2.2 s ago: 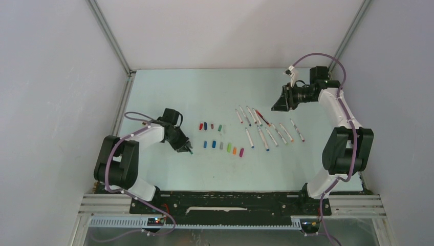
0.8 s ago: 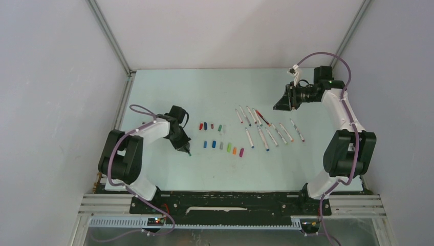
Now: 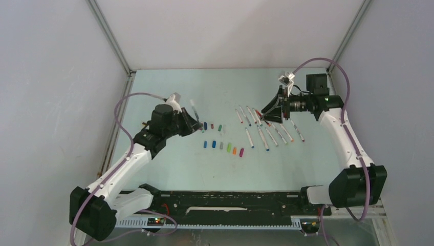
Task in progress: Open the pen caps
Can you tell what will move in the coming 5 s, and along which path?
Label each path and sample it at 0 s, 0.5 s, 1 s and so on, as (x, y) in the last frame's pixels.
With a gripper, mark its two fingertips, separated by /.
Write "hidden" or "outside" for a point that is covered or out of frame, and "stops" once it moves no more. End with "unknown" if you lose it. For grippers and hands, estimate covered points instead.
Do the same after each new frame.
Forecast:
thin green pen: (198, 118) (232, 108) (245, 110) (249, 113) (250, 116) (248, 122) (248, 122) (248, 122) (244, 120) (249, 119) (257, 118)
clear pen cap: (193, 103) (229, 91) (244, 94) (247, 97) (246, 99) (243, 106) (243, 107) (243, 107) (239, 106) (214, 89) hidden
robot's left gripper: (201, 125)/(202, 125) (236, 116)/(237, 116) (248, 119)/(249, 119) (251, 122)/(251, 122) (241, 111)/(250, 118) (228, 94)/(237, 99) (238, 103)/(245, 105) (243, 106)/(247, 107) (242, 103)/(242, 103) (203, 67)/(203, 67) (212, 101)/(212, 101)
robot's right gripper: (260, 117)/(261, 111) (252, 113)/(252, 109) (250, 111)/(250, 107) (246, 112)/(246, 111) (246, 113)/(246, 113) (245, 122)/(245, 122) (244, 122)/(244, 122) (244, 122)/(244, 122) (242, 120)/(242, 120) (238, 126)/(238, 126) (256, 112)/(256, 112)

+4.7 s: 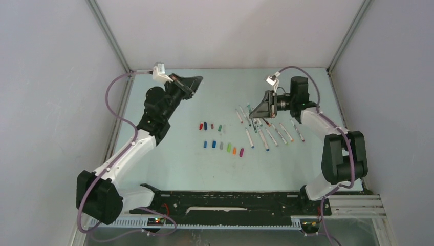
thin green pen: (252, 118) (262, 117) (264, 117) (264, 117) (264, 118) (268, 115) (271, 111) (271, 111) (269, 113) (267, 116) (266, 116)
clear pen cap: (201, 80) hidden hidden (229, 130) stops
robot's left gripper: (201, 77)/(201, 77) (225, 123)/(225, 123) (230, 125)/(230, 125) (229, 131)/(230, 131) (227, 131)/(231, 131) (221, 114)/(229, 114) (182, 112)/(199, 109) (172, 117)/(187, 112) (171, 121)/(186, 115) (163, 125)/(177, 115) (161, 128)/(171, 120)
robot's right gripper: (249, 116)/(249, 116) (260, 114)/(260, 114) (262, 114)/(262, 114) (262, 115)/(262, 115) (262, 116)/(262, 116) (264, 113)/(264, 113) (271, 109)/(271, 109) (266, 111)/(267, 110) (266, 113)/(269, 112) (267, 114)/(269, 112) (266, 117)/(268, 115)

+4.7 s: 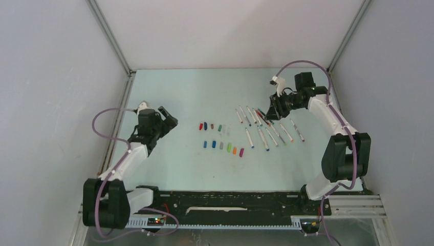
white marker with blue tip: hidden (158, 128) (158, 128) (158, 128) (158, 127) (162, 127) (170, 128) (179, 131) (182, 134) (182, 134) (184, 130)
robot's left gripper: (163, 130)/(175, 120) (161, 126)/(167, 121) (157, 128)/(163, 124) (157, 128)/(162, 124) (157, 130)/(162, 126) (159, 128)/(161, 127) (171, 129)/(172, 128) (180, 133)/(181, 132) (183, 135)/(186, 134) (184, 135)/(184, 135) (183, 131)/(183, 131)

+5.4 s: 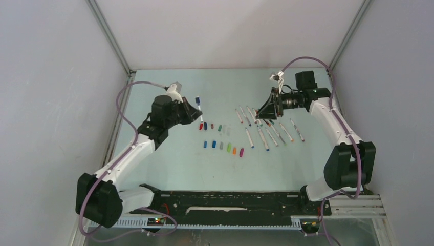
white marker with blue tip: (200, 111) (231, 99) (240, 101) (241, 101) (240, 102) (240, 103) (240, 106) (239, 107) (239, 107) (239, 108) (239, 114)
dark blue marker cap: (198, 101) (229, 88) (238, 89) (239, 89) (238, 90) (237, 91) (237, 94) (237, 96) (237, 96) (236, 95) (225, 79)
robot's left gripper: (201, 112)/(201, 112) (233, 100)/(233, 100) (242, 103)/(242, 103) (242, 103)/(242, 103) (242, 102)/(242, 102) (231, 95)/(241, 100) (233, 95)/(240, 97) (239, 90)/(242, 92) (241, 93)/(242, 94) stops
robot's right gripper: (256, 116)/(257, 114) (248, 108)/(248, 105) (240, 112)/(240, 109) (238, 112)/(237, 110) (237, 112)/(237, 111) (238, 114)/(238, 114) (238, 118)/(238, 118) (237, 119)/(237, 119) (237, 119)/(237, 119) (240, 115)/(238, 113) (239, 112)/(238, 112)

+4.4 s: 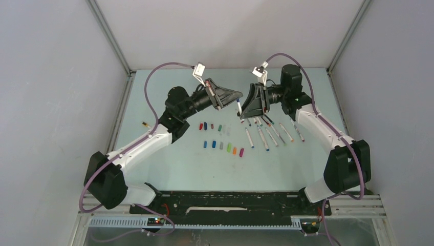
white marker with blue tip: (239, 107) (239, 114) (239, 120) (245, 121) (256, 119) (266, 118) (267, 118) (267, 119) (268, 119) (272, 114) (276, 110)
dark blue marker cap: (237, 97) (226, 81) (215, 65) (215, 75) (223, 103) (231, 127) (234, 131) stops
robot's left gripper: (242, 93)/(242, 93) (243, 94)/(243, 94) (228, 75)/(228, 75) (209, 58)/(209, 58) (226, 110)/(226, 110) (233, 125)/(234, 125) (237, 130)/(237, 130) (234, 132)/(236, 132) (233, 132)/(237, 132) (224, 112)/(231, 112) (177, 112)/(197, 109)
robot's right gripper: (240, 116)/(238, 114) (239, 113)/(238, 112) (237, 118)/(237, 118) (244, 121)/(244, 121) (261, 119)/(261, 119) (264, 119)/(264, 119) (265, 118)/(265, 118) (265, 119)/(265, 119) (266, 120)/(266, 120) (270, 116)/(270, 115) (275, 109)/(276, 109)

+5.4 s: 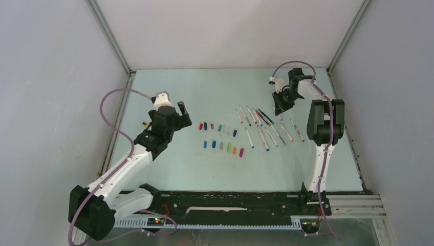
white marker with yellow cap: (151, 128) (151, 128) (151, 128) hidden (151, 128) (151, 128) (151, 127) (160, 122) (193, 112) (233, 102) (247, 100)
robot's left gripper: (168, 120)/(187, 114) (167, 120)/(186, 113) (164, 124)/(180, 115) (154, 132)/(165, 121) (154, 136)/(162, 129) (153, 134)/(159, 129) (155, 131)/(156, 130) (161, 130)/(161, 130) (207, 104)/(207, 104) (243, 107)/(243, 108) (250, 107)/(250, 107)
robot's right gripper: (276, 114)/(277, 114) (274, 116)/(276, 115) (274, 111)/(276, 109) (275, 112)/(277, 111) (275, 112)/(278, 110) (276, 111)/(278, 110) (277, 111)/(279, 109) (273, 112)/(275, 110) (256, 114)/(258, 107) (251, 108)/(251, 106) (249, 103)/(249, 102)

